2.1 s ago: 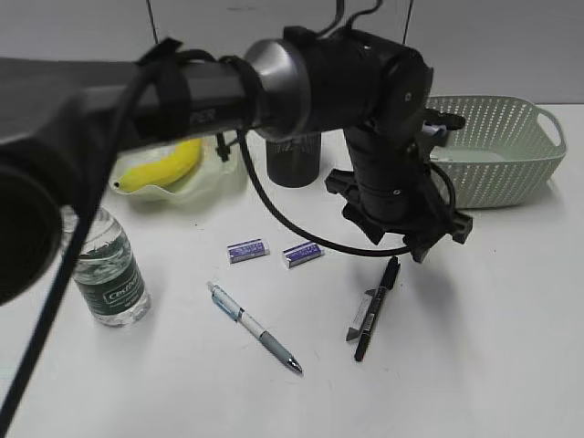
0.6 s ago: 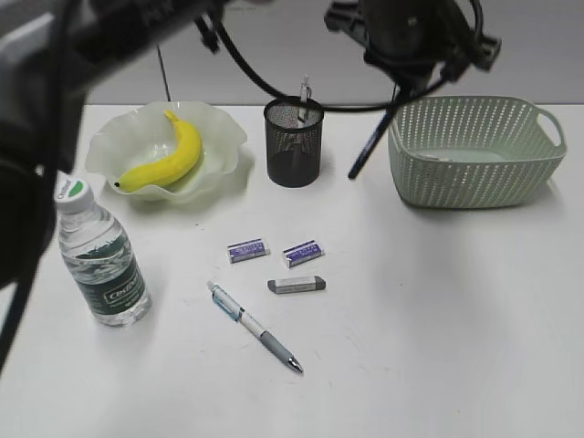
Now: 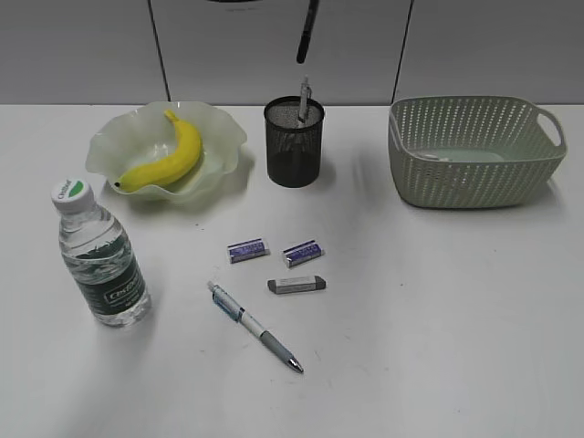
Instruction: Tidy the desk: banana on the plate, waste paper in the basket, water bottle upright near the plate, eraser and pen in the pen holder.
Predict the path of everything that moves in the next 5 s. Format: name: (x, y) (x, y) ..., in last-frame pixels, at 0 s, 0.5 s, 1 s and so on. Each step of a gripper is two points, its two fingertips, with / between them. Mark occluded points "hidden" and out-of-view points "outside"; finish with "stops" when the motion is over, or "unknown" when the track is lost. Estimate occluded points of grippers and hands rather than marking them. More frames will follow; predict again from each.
black pen: (314, 5) (303, 64) (300, 99) (302, 115) (304, 131) (304, 131) (304, 131) (304, 131) (304, 131) hidden hidden
robot's left gripper: outside outside (312, 39)/(319, 40) (303, 45)/(322, 47) (282, 26)/(310, 30) outside outside stops
robot's right gripper: outside outside outside outside outside outside outside outside (473, 255)/(504, 217) (248, 296)/(275, 260) (235, 340)/(260, 308)

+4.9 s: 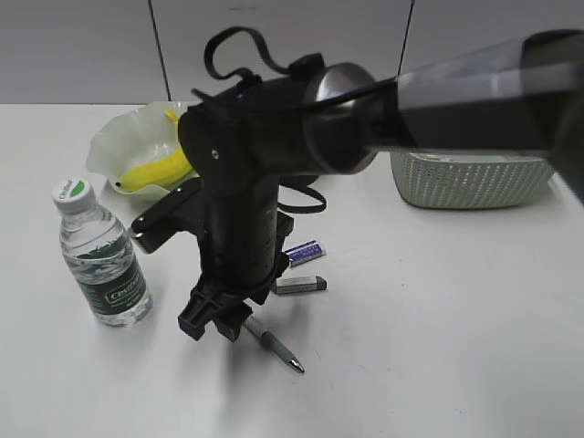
blue and white pen with grey grip: (255, 328) (256, 331) (266, 75) (273, 83) (281, 90) (289, 126) stops
robot's left gripper: outside outside outside outside outside outside outside outside outside/(17, 246) (235, 238)/(247, 270) (296, 240)/(307, 272)
robot's right gripper: (227, 333)/(254, 301) (256, 339)/(262, 331) (267, 82)/(277, 78) (281, 39)/(290, 37) (277, 90)/(292, 86) (300, 75)/(331, 66) (479, 140)/(520, 121) outside stops

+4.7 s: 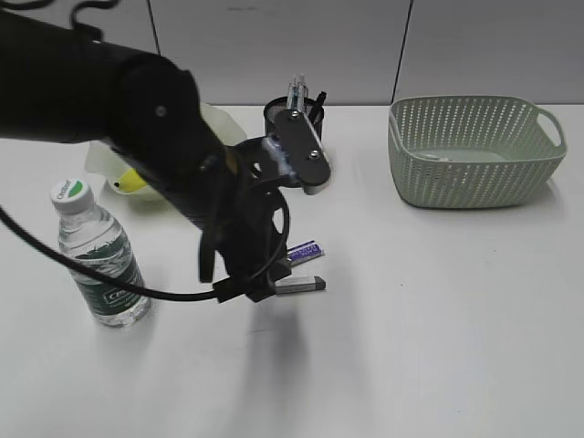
grey eraser with white sleeve: (297, 285) (296, 284) (298, 282) (303, 276) hidden (275, 69) hidden hidden hidden hidden hidden
eraser with purple sleeve: (303, 254) hidden hidden hidden (309, 264) stops
robot's left gripper: (267, 246)/(277, 275) (300, 255)/(310, 287) (304, 275)/(306, 281) (316, 220)/(318, 225) (285, 54)/(290, 56) (274, 69)/(280, 68) (287, 74)/(292, 74) (277, 73)/(301, 72) outside outside outside

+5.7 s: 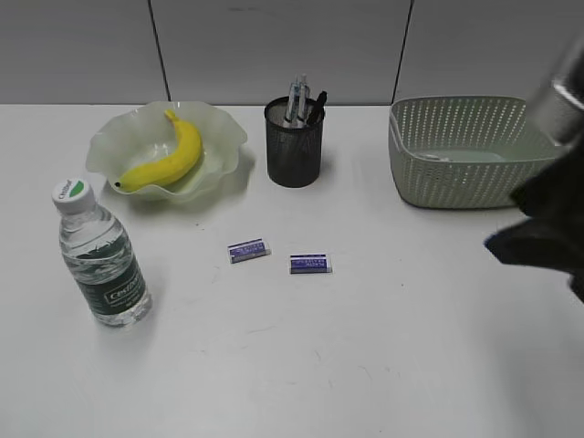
eraser with purple sleeve: (309, 264) (309, 264) (308, 257) (305, 245) (299, 181) (291, 103) hidden hidden hidden hidden hidden
robot's right gripper: (500, 243)/(521, 200) (334, 218)/(340, 184) (311, 271)/(315, 242) (311, 259)/(314, 247) (272, 90)/(282, 79) (289, 97)/(299, 88) (287, 103)/(309, 83) (360, 130)/(386, 113) (533, 229)/(557, 211) outside outside

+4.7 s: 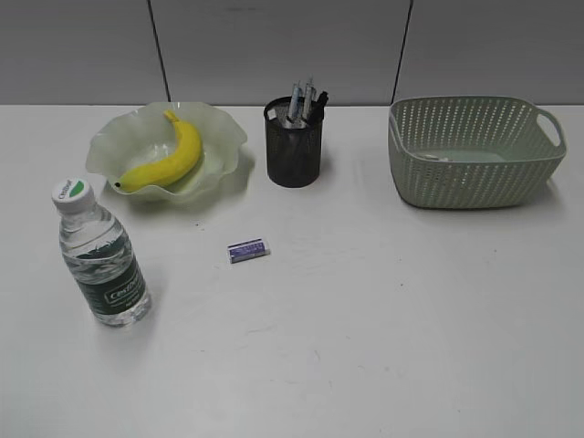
eraser with purple sleeve: (248, 251) (248, 251) (248, 251) (248, 251) (248, 252) hidden hidden hidden hidden (304, 119) (304, 119)
robot's left gripper: outside outside/(3, 133) (233, 138)/(251, 166) (252, 220)/(263, 248) (252, 242)/(260, 263) (273, 202)/(278, 213) (326, 60)/(336, 69) (310, 84)/(320, 91) (303, 66)/(323, 80) outside outside

